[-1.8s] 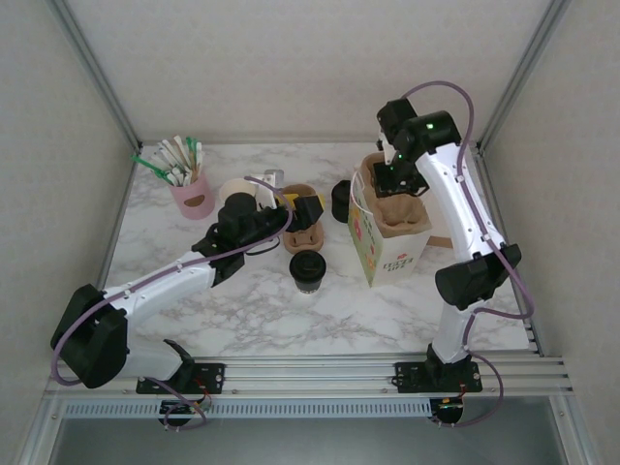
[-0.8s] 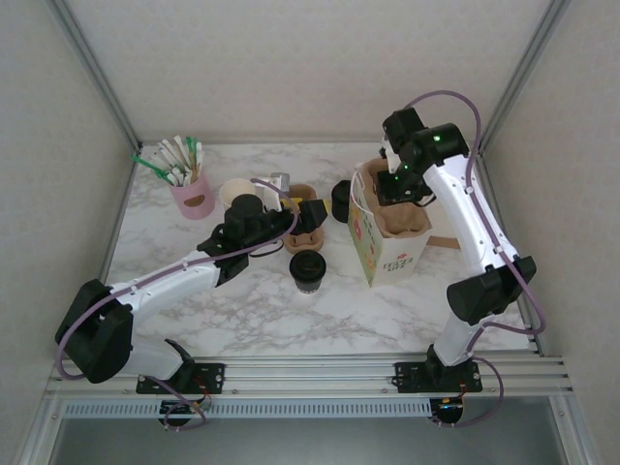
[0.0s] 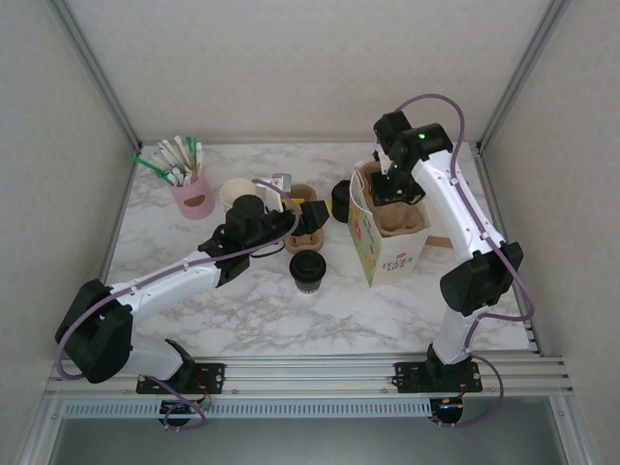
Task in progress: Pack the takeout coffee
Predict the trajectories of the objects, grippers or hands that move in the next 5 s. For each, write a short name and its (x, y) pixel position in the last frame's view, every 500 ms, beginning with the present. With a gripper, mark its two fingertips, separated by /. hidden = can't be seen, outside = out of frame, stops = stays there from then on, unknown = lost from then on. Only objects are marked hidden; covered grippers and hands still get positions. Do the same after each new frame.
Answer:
brown pulp cup carrier: (391, 201) (390, 209) (389, 217) hidden hidden hidden hidden hidden (378, 242) stops
robot's left gripper: (304, 201)/(328, 203) (304, 201)/(328, 203) (305, 202)/(328, 203) (305, 202)/(329, 204) (306, 202)/(329, 204) (306, 202)/(329, 204) (306, 202)/(329, 204) (305, 202)/(329, 203) (300, 205)/(324, 207) (306, 211)/(328, 216) (293, 210)/(317, 218)
robot's right gripper: (383, 202)/(394, 200) (380, 214)/(391, 212) (379, 233)/(389, 231) (378, 245)/(389, 243) (377, 250)/(390, 248) (375, 245)/(392, 244) (363, 245)/(380, 243) (365, 242)/(382, 240) (370, 224)/(394, 223) (376, 212)/(404, 211) (382, 215)/(420, 212)

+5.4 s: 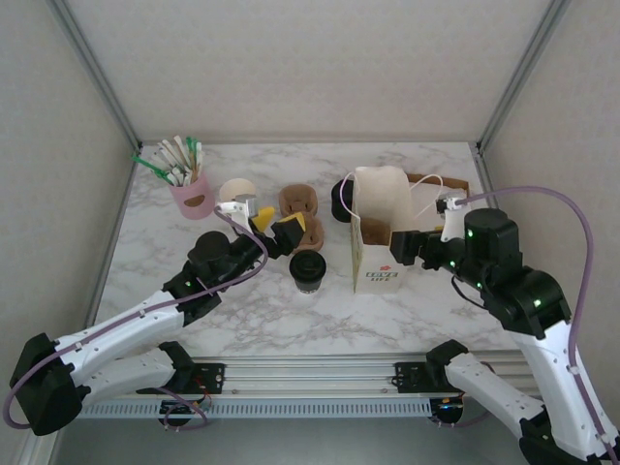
robot's left gripper: (273, 208)/(300, 214) (261, 214)/(290, 215) (232, 227)/(259, 224) (216, 236)/(238, 230) (210, 237)/(232, 232) stops
robot's right gripper: (395, 233)/(433, 229) (378, 232)/(412, 227) (324, 237)/(357, 221) (294, 254)/(326, 232) (293, 267)/(320, 247) (295, 271)/(321, 252) (295, 272)/(321, 254) (295, 274)/(321, 256) (295, 274)/(321, 256) (296, 271)/(322, 254) (297, 269)/(323, 252)

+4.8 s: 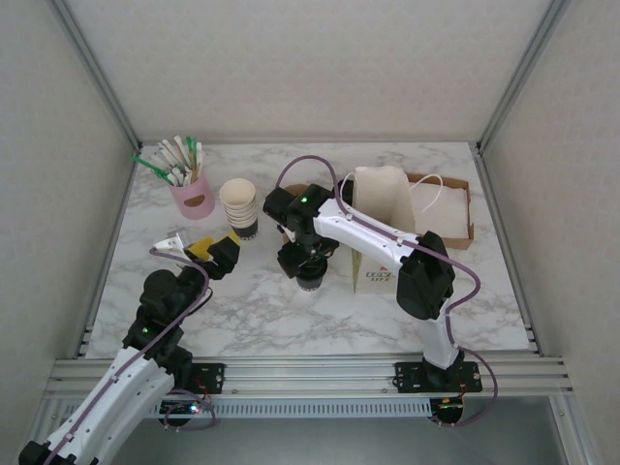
black lidded coffee cup: (309, 268) (309, 266) (309, 266) (306, 260) (302, 250) (313, 235) (361, 219) (391, 213) (389, 208) (390, 217) (391, 225)
robot's left gripper: (210, 238)/(232, 233) (210, 238)/(232, 233) (210, 238)/(232, 233) (210, 238)/(232, 233) (212, 238)/(234, 233) (228, 233)/(251, 231) (266, 230)/(292, 235) (296, 234)/(322, 243) (311, 238)/(336, 248) (316, 241)/(340, 251) (327, 245)/(350, 256)
robot's right gripper: (297, 270)/(323, 253) (296, 267)/(323, 251) (298, 266)/(321, 252) (295, 263)/(318, 249) (294, 254)/(318, 240) (315, 235)/(340, 221) (372, 224)/(400, 212) (391, 217)/(423, 208) (383, 202)/(414, 196) (378, 214)/(407, 209) (379, 226)/(406, 222)

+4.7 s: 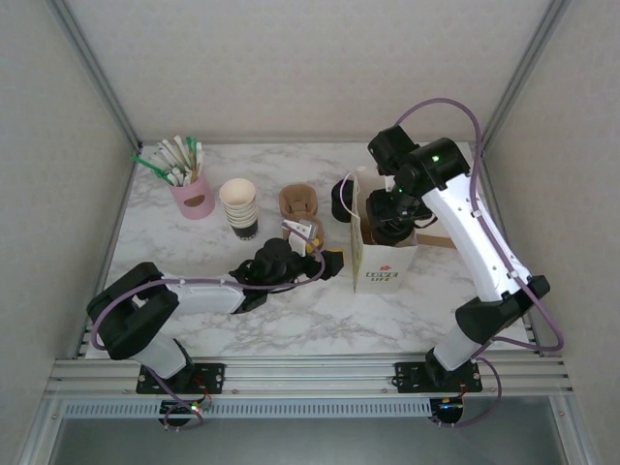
robot's left gripper: (319, 241)/(343, 251) (335, 248)/(357, 260) (353, 253)/(375, 267) (330, 231)/(353, 245) (320, 208)/(339, 218) (343, 195)/(356, 203) (352, 198)/(361, 202) stops
robot's right gripper: (380, 219)/(408, 215) (380, 229)/(408, 224) (385, 233)/(412, 228) (389, 237)/(417, 232) (386, 240)/(413, 236) stops

